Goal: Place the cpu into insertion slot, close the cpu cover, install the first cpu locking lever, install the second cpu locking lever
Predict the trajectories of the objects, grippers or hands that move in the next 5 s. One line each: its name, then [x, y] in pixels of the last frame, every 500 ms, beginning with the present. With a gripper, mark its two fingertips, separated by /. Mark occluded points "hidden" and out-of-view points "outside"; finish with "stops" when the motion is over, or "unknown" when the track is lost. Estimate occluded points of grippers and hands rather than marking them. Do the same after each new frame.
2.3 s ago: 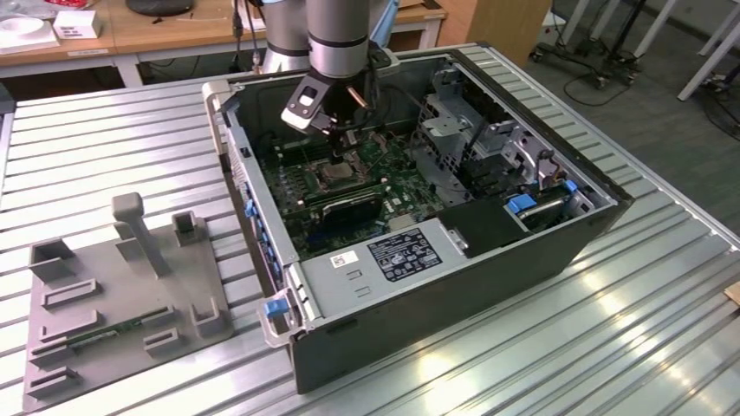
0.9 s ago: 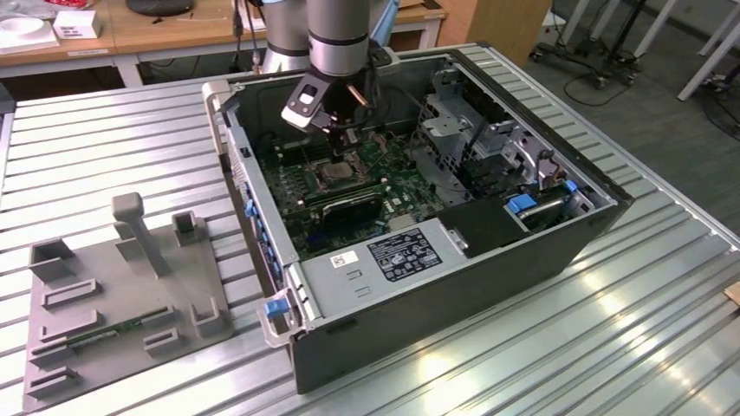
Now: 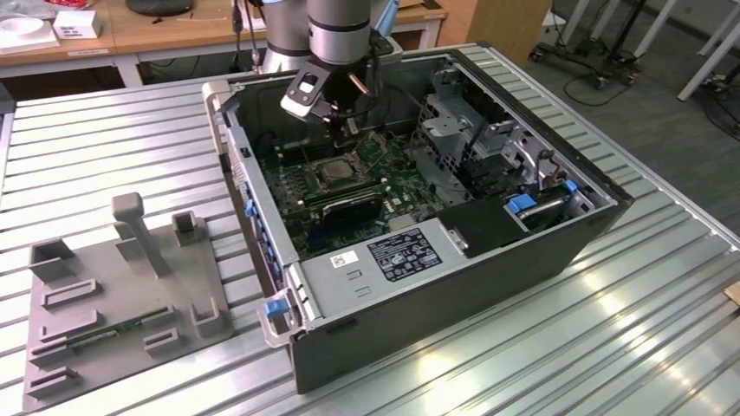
gripper: [340, 158]/[340, 158] [340, 154]/[340, 154] [341, 150]/[340, 150] [341, 150]/[340, 150] [341, 149]/[340, 149] stops

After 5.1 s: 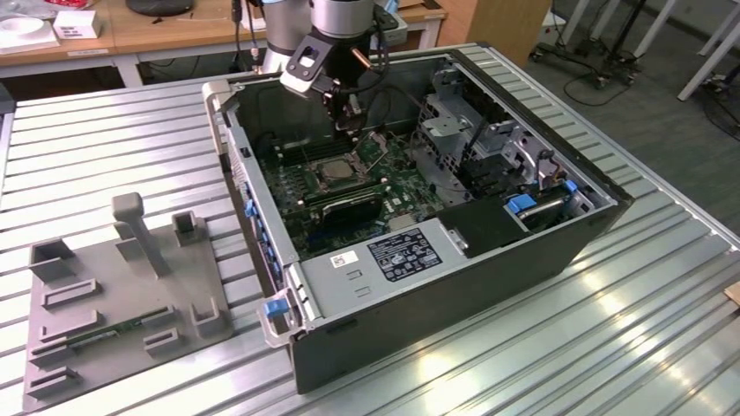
gripper: [342, 143]/[342, 143] [342, 143]/[342, 143] [343, 143]/[343, 143] [349, 141]/[349, 141] [357, 139]/[357, 139] [367, 137]/[367, 137] [376, 135]/[376, 134] [384, 133]/[384, 133] [387, 132]/[386, 132] [390, 131]/[390, 131] [394, 131]/[394, 131]

